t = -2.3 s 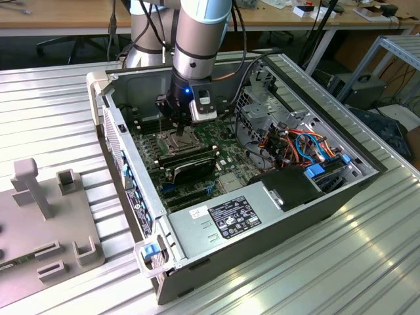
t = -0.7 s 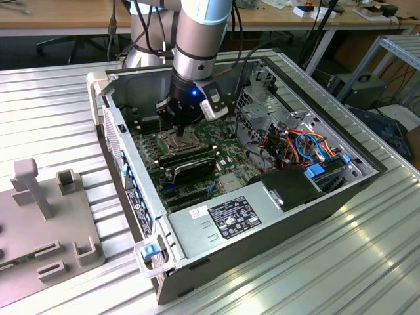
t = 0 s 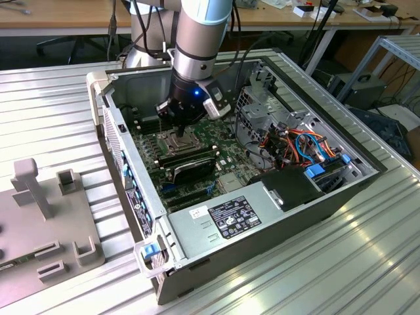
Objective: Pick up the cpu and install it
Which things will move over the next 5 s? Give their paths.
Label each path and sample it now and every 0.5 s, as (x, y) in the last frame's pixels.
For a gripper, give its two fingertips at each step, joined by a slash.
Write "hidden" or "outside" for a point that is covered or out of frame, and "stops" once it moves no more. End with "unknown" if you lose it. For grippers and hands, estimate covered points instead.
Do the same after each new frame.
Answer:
gripper: (180, 133)/(179, 133) (180, 134)/(179, 134) (179, 134)/(179, 134) (180, 130)/(180, 130) (180, 128)/(180, 128) (179, 129)/(178, 129) (171, 131)/(171, 131) (165, 132)/(164, 132) (162, 133)/(161, 133) (161, 129)/(161, 129) (162, 126)/(161, 126)

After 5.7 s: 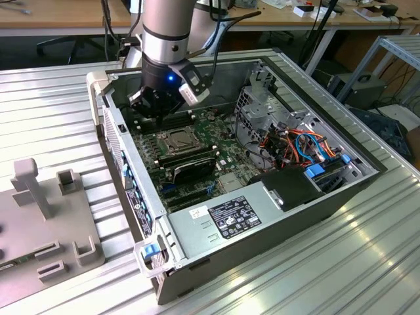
metal CPU socket lever: (160, 123) (160, 123) (160, 123) (160, 123) (161, 122) (164, 123) (169, 123) stops
gripper: (159, 126)/(159, 126) (156, 124)/(156, 124) (153, 115)/(153, 115) (153, 115)/(153, 115) (155, 115)/(155, 115) (158, 114)/(158, 114) (162, 113)/(162, 113) (163, 113)/(162, 113) (163, 113)/(163, 113) (167, 115)/(166, 115) (168, 116)/(168, 116)

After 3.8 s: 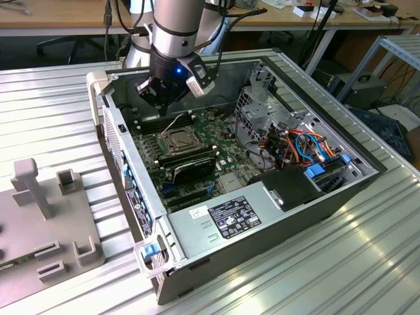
gripper: (163, 113)/(162, 113) (165, 114)/(165, 114) (168, 116)/(168, 116) (168, 116)/(168, 116) (168, 116)/(168, 116) (168, 116)/(168, 116) (169, 116)/(169, 116) stops

